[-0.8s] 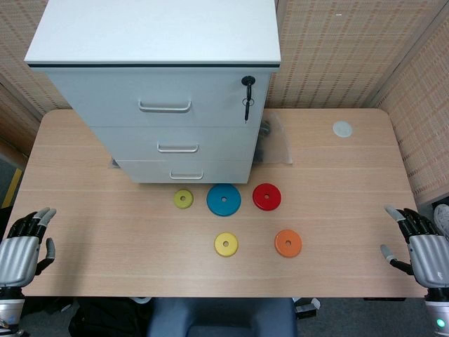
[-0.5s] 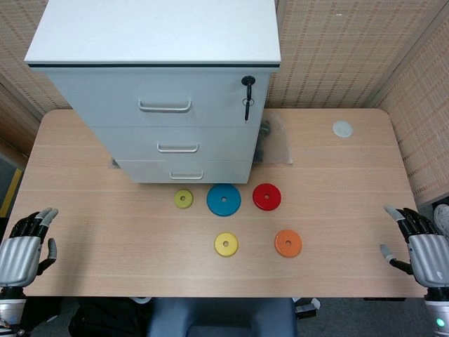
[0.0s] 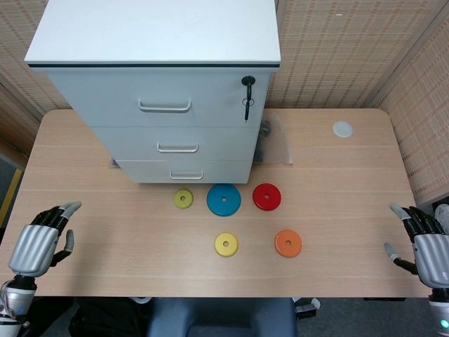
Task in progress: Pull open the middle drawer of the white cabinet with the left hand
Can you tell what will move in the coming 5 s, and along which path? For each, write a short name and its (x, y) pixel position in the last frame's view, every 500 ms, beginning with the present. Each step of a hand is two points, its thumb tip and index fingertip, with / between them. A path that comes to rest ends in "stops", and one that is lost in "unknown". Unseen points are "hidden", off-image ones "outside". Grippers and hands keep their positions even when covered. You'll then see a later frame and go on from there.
white middle drawer: (175, 143) (175, 143) (175, 143) (175, 143) (175, 144) (175, 146) (175, 151) (174, 157) (173, 161) (173, 164) (173, 168)
left robot hand: (70, 231)/(80, 204) (117, 216)/(135, 197) (146, 195)/(168, 174) (156, 179)/(175, 159) (163, 166)/(182, 148) (163, 167)/(181, 151) (161, 178)/(180, 162) (157, 189)/(177, 173) (152, 197)/(173, 183) (148, 205)/(170, 190) (145, 212)/(167, 197)

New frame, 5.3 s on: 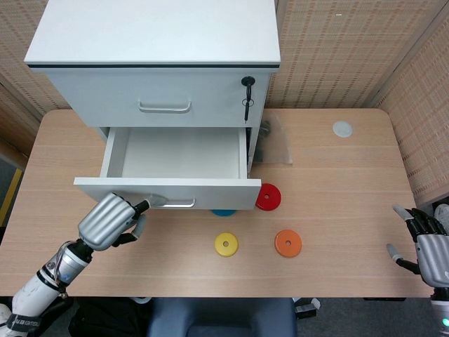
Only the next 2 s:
left robot hand: (143, 216)/(165, 201) (139, 224)/(161, 209) (131, 226)/(154, 212) (106, 225)/(123, 217) (66, 222)/(72, 227)

